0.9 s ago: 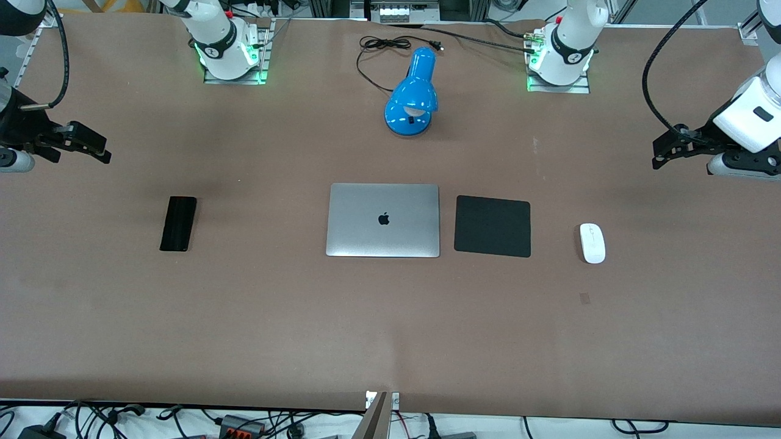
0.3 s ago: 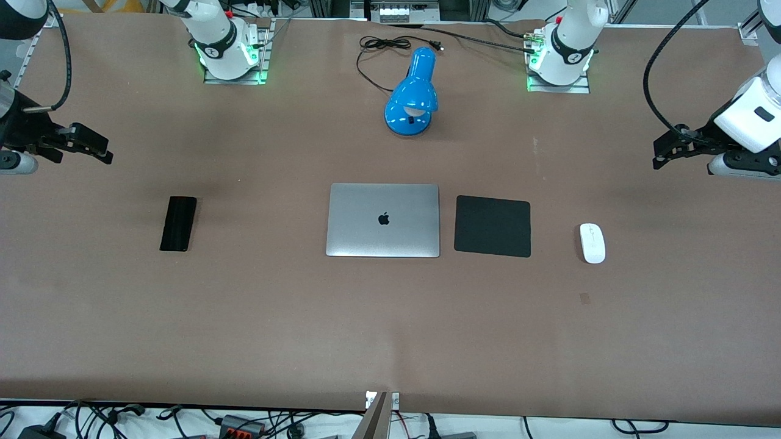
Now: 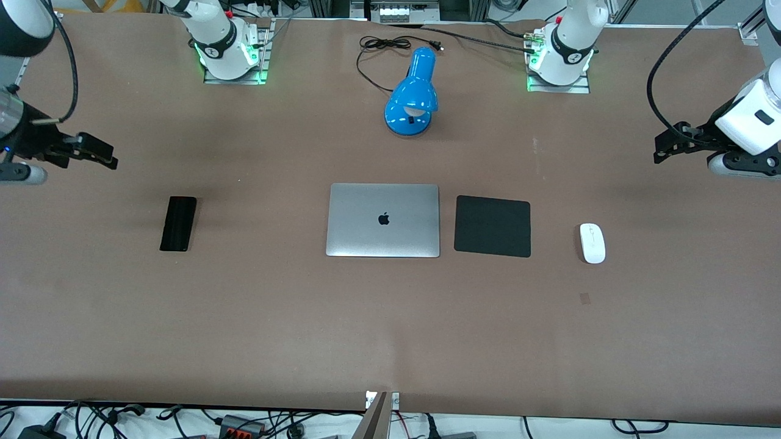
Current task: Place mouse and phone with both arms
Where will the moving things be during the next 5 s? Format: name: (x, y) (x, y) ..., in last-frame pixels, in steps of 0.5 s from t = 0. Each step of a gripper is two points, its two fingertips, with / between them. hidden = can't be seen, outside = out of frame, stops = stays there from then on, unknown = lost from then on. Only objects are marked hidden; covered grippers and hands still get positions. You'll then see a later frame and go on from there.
black phone: (178, 223) (178, 223) (178, 223) (178, 223) (178, 223) (178, 223) (182, 223) (200, 222) (217, 221) (266, 223) (289, 222)
white computer mouse: (592, 243) (592, 243) (592, 243) (592, 243) (592, 245) (573, 246) (512, 231) (504, 228) (496, 224) stops
robot's left gripper: (657, 159)/(706, 164) (641, 187)/(682, 189) (594, 255)/(628, 257) (578, 247)/(609, 249) (580, 247)/(601, 248) (573, 251)/(595, 254) (489, 228)/(511, 230) (485, 232)/(506, 233) (484, 229)/(505, 228) (484, 230)/(515, 228) (540, 225)/(580, 229)
robot's right gripper: (69, 164)/(113, 165) (109, 191)/(147, 193) (132, 217)/(167, 220) (147, 222)/(179, 226) (157, 221)/(187, 225) (160, 220)/(190, 224) (164, 220)/(192, 224) (168, 220)/(192, 223) (202, 219)/(228, 219) (252, 220)/(278, 222) (275, 220)/(300, 222)

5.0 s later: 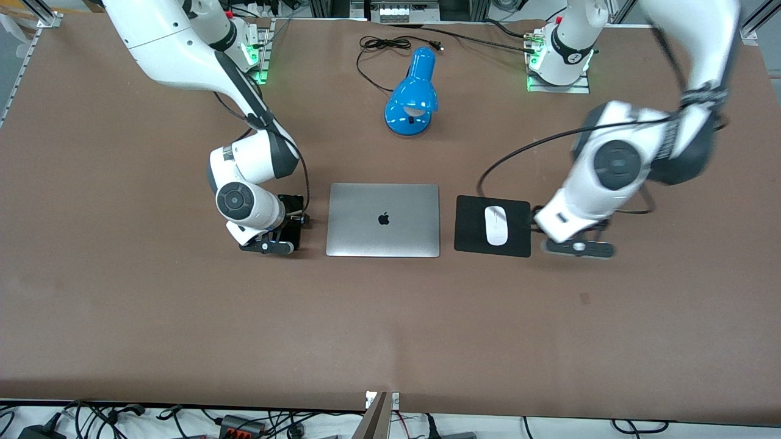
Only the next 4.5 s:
robot's left gripper: (539, 225)/(578, 229) (604, 176)/(653, 182) (664, 170)/(714, 170) (647, 149)/(695, 151) (648, 154)/(696, 156) (652, 157)/(701, 160) (652, 158)/(701, 160) (652, 152)/(701, 155) stops
robot's right gripper: (275, 220)/(300, 222) (278, 218)/(303, 220) (264, 225)/(297, 227) (202, 227)/(244, 228) (96, 225)/(142, 229) (44, 208)/(94, 210) (29, 189)/(81, 190) (53, 162)/(101, 162) (58, 158)/(106, 158) (59, 157)/(107, 157)

